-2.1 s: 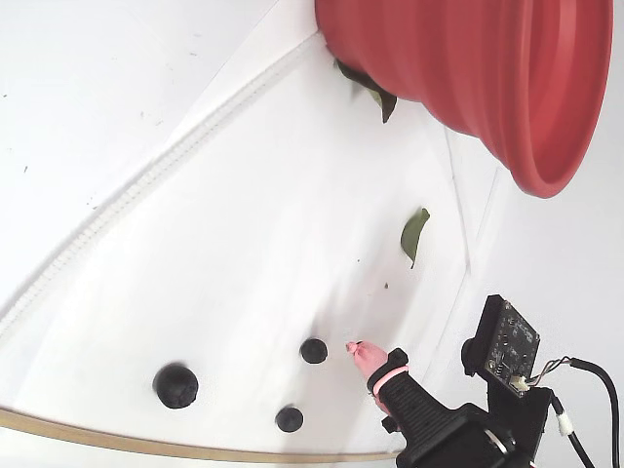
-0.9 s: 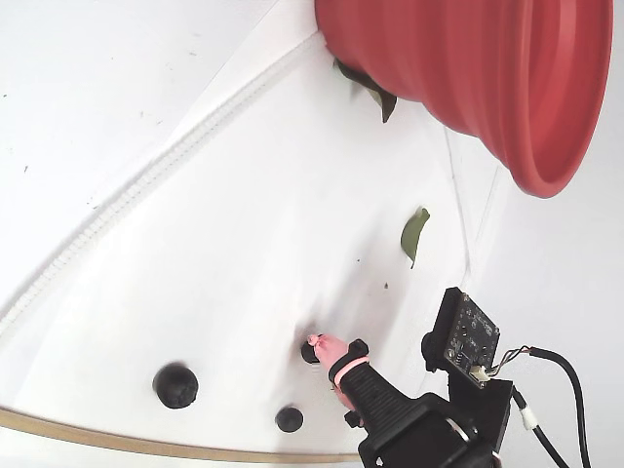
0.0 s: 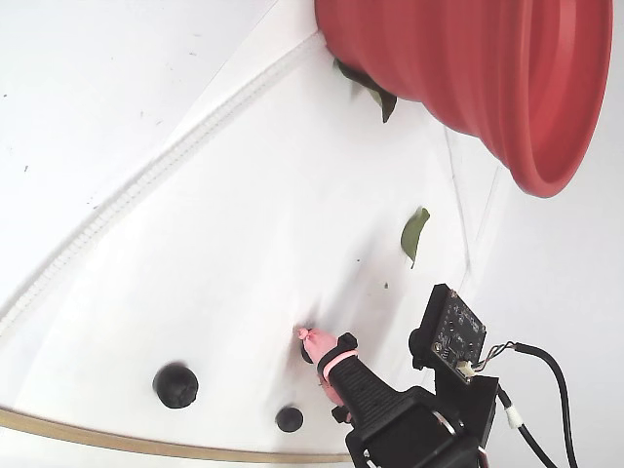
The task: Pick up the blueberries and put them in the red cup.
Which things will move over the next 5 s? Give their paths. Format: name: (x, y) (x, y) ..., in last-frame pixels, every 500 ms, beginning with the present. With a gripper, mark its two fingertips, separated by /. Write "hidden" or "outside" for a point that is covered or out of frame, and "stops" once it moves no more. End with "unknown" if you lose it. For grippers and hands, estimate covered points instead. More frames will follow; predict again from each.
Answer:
small dark blueberry: (313, 351) (313, 351) hidden hidden hidden hidden hidden (366, 369) (399, 344) (437, 318) (481, 296)
black gripper with pink fingertips: (307, 334)/(315, 364) (308, 334)/(316, 362) (297, 336)/(306, 362) (297, 336)/(306, 358) (298, 335)/(307, 354) (301, 347)/(310, 358) (314, 358)/(325, 367) (342, 359)/(356, 368) (382, 336)/(397, 344) (420, 310)/(435, 319) (463, 288)/(480, 297)

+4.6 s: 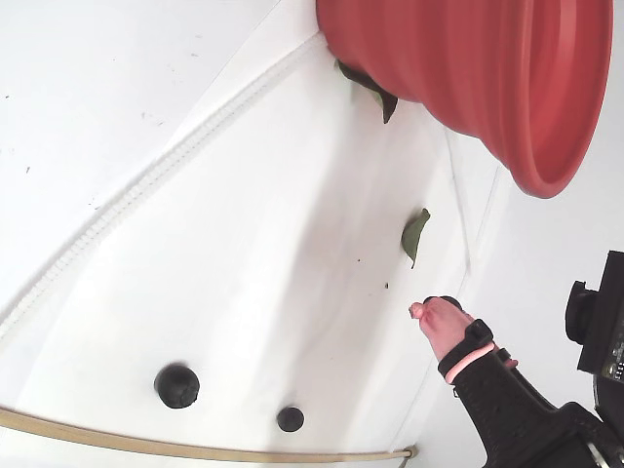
small dark blueberry: (445, 313) (490, 292) (539, 249) (573, 198) hidden hidden hidden hidden hidden hidden hidden
black gripper with pink fingertips: (427, 305)/(443, 314) (473, 284)/(489, 293) (522, 239)/(538, 250) (558, 186)/(572, 199) (567, 172)/(584, 187) (570, 168)/(590, 185) (572, 164)/(597, 182) (541, 234)/(570, 235) (487, 343)/(525, 324) (419, 421)/(463, 396) (377, 461)/(424, 435)

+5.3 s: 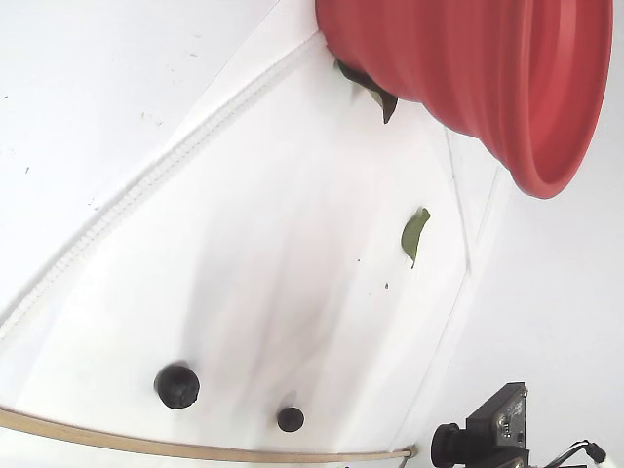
large dark blueberry: (176, 386) (176, 386) (176, 386) (176, 386) (176, 386) (176, 386) (176, 386) (177, 386) (179, 384) (196, 387) (224, 392)
black gripper with pink fingertips: outside (243, 466)/(298, 460) (205, 459)/(265, 442) (177, 447)/(241, 424) (164, 429)/(230, 408) (150, 411)/(219, 391) (140, 398)/(209, 380) (137, 395)/(203, 377) (142, 393)/(201, 377) (159, 396)/(217, 381) (186, 403)/(246, 386)

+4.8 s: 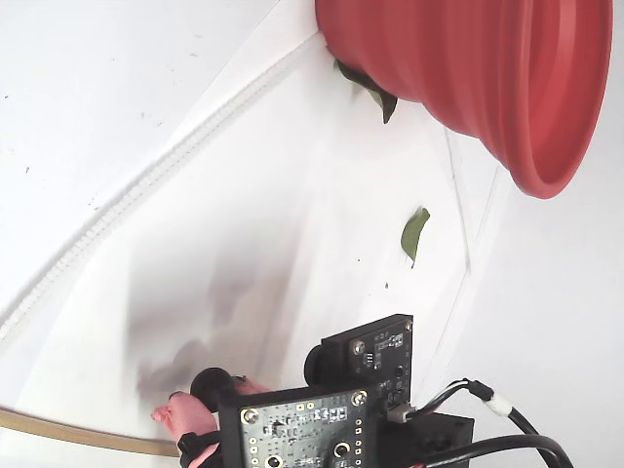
large dark blueberry: (213, 390) (242, 396) (311, 366) (380, 336) (442, 303) (494, 265) (539, 224) (573, 180) hidden hidden hidden
black gripper with pink fingertips: (175, 400)/(234, 384) (203, 408)/(264, 390) (269, 376)/(331, 361) (336, 345)/(398, 331) (397, 309)/(458, 301) (452, 269)/(507, 269) (501, 225)/(548, 231) (540, 175)/(576, 186) (570, 132)/(600, 148) (570, 133)/(601, 156) (608, 182)/(619, 206)

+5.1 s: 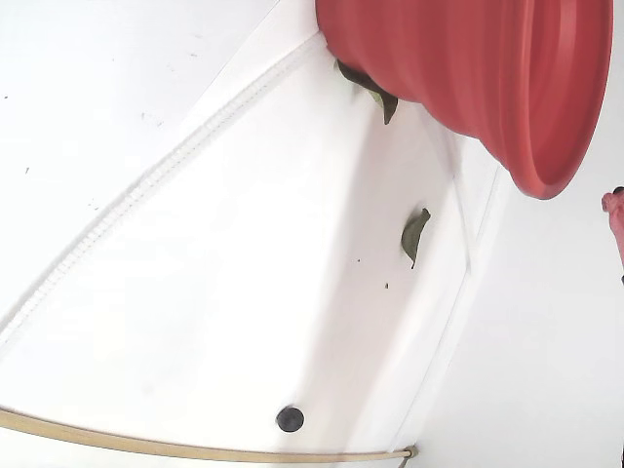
black gripper with pink fingertips: (617, 194)/(622, 217) (604, 268)/(621, 288) (568, 334)/(584, 352) (510, 387)/(527, 401) (451, 440)/(470, 450) (403, 459)/(424, 466) (370, 453)/(393, 461) (333, 452)/(359, 457) (310, 442)/(337, 445) (299, 426)/(329, 429) (288, 421)/(317, 422)

